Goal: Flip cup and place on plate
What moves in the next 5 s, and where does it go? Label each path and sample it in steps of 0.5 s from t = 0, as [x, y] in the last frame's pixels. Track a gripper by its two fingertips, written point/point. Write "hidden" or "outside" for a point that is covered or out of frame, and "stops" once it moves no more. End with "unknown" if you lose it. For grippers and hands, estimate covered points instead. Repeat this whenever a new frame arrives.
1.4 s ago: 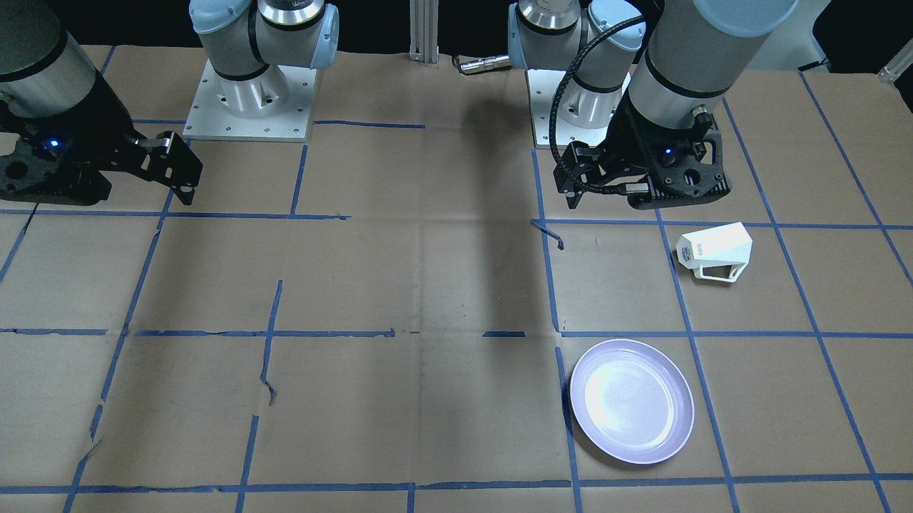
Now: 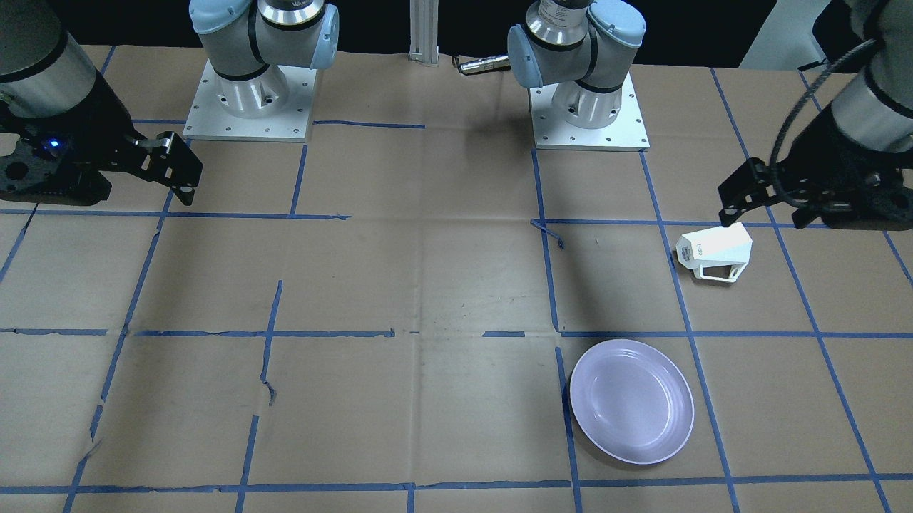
white angular cup with handle: [715, 251] [715, 251] [715, 251] [715, 251] [715, 251] [715, 251] [715, 251] [715, 251] [732, 239] [757, 222] [757, 231]
robot's left gripper: [788, 222]/[720, 221] [859, 180]/[799, 171] [874, 150]/[819, 139] [849, 173]/[812, 154] [813, 208]/[800, 182] [767, 239]/[769, 211] [737, 248]/[748, 220] [727, 242]/[736, 224] [732, 233]/[733, 231] [769, 204]/[770, 203] [785, 187]/[786, 186]

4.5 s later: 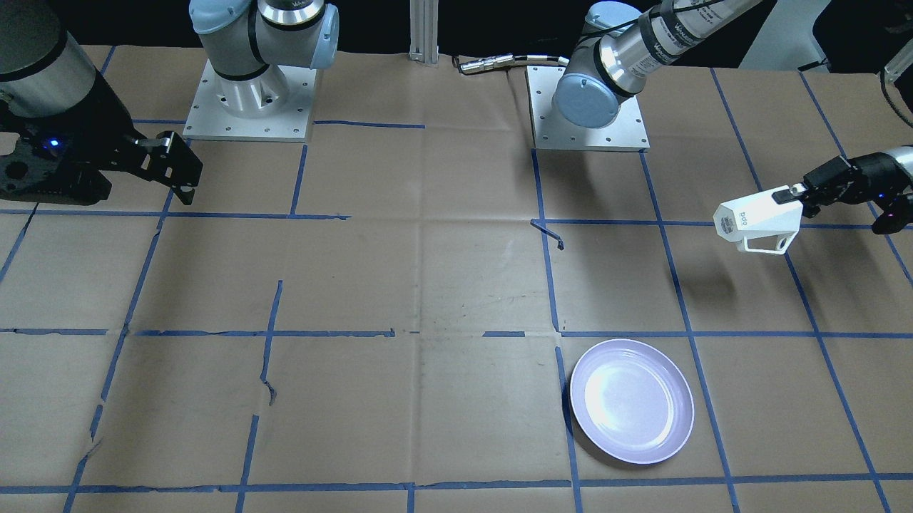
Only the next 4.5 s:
white angular cup with handle: [759, 221] [757, 232] [748, 249] [718, 286] [688, 320] [659, 351] [642, 368] stops
robot's left gripper: [772, 201]/[773, 200] [784, 190]/[784, 189] [748, 234]/[747, 233] [697, 277]/[695, 277] [666, 311]/[663, 311] [635, 354]/[633, 354] [618, 354]/[616, 353] [626, 362]/[617, 362] [656, 341]/[608, 339] [636, 261]/[572, 262]

